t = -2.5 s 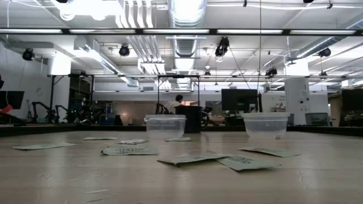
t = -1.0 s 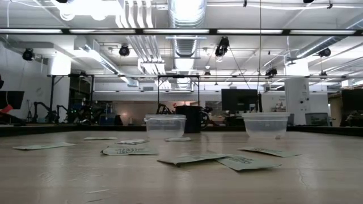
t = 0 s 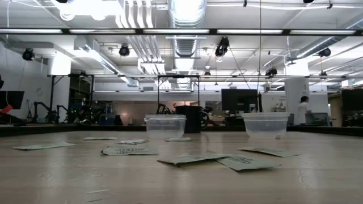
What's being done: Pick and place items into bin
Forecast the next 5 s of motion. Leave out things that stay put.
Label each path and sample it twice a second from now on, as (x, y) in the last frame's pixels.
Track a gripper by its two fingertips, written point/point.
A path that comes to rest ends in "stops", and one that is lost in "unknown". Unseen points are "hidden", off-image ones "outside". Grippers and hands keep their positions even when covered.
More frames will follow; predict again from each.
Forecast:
robot's left gripper: outside outside outside (88, 2)/(88, 2) (72, 12)/(72, 12) (73, 16)/(73, 16) stops
robot's right gripper: outside outside outside outside outside outside outside outside outside outside (266, 20)/(264, 21)

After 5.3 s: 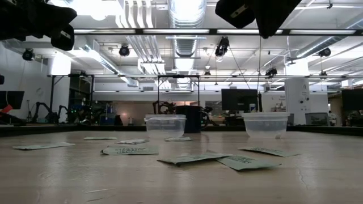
robot's right gripper: (269, 35)/(268, 36) (272, 75)/(270, 75) (277, 103)/(275, 103) (272, 98)/(271, 99) (267, 97)/(266, 98) (275, 96)/(260, 99) (283, 95)/(252, 100) (292, 94)/(246, 101) (298, 94)/(242, 102) (297, 94)/(243, 102) (294, 110)/(240, 111)

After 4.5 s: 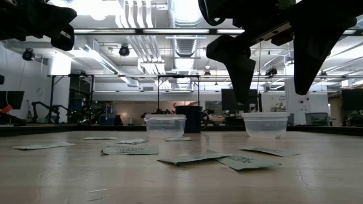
robot's right gripper: (297, 94)/(243, 102) (294, 110)/(240, 111) (297, 140)/(240, 133) (294, 158)/(238, 144) (297, 151)/(243, 145) (300, 151)/(249, 146) (299, 151)/(249, 145) (308, 143)/(251, 139) (303, 155)/(247, 149) (303, 158)/(248, 151) (300, 163)/(247, 154)

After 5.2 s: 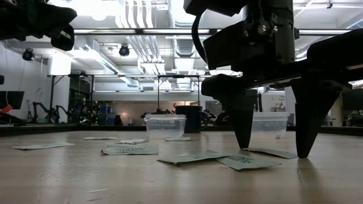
green tea packet: (272, 153) (267, 143) (261, 131) (261, 131) (259, 130) (242, 101) (240, 80) (248, 94) (252, 92) (261, 86) (268, 96)
robot's right gripper: (300, 164)/(246, 155) (288, 164)/(252, 157) (272, 161)/(268, 160) (270, 159)/(270, 159) (262, 149)/(262, 149) (246, 117)/(246, 117) (243, 95)/(243, 95) (252, 112)/(252, 112) (255, 101)/(255, 101) (262, 96)/(262, 96) (269, 106)/(269, 106)

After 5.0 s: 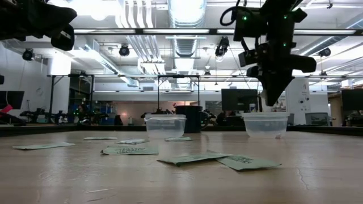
green tea packet: (268, 96) (266, 126) (265, 132) stops
robot's right gripper: (269, 106)/(269, 106) (269, 105)/(266, 104) (270, 105)/(264, 104) (270, 97)/(261, 96) (266, 73)/(256, 74) (255, 81)/(243, 82) (252, 82)/(240, 85) (250, 104)/(237, 105) (252, 94)/(239, 98) (249, 98)/(236, 101) (254, 101)/(240, 104)

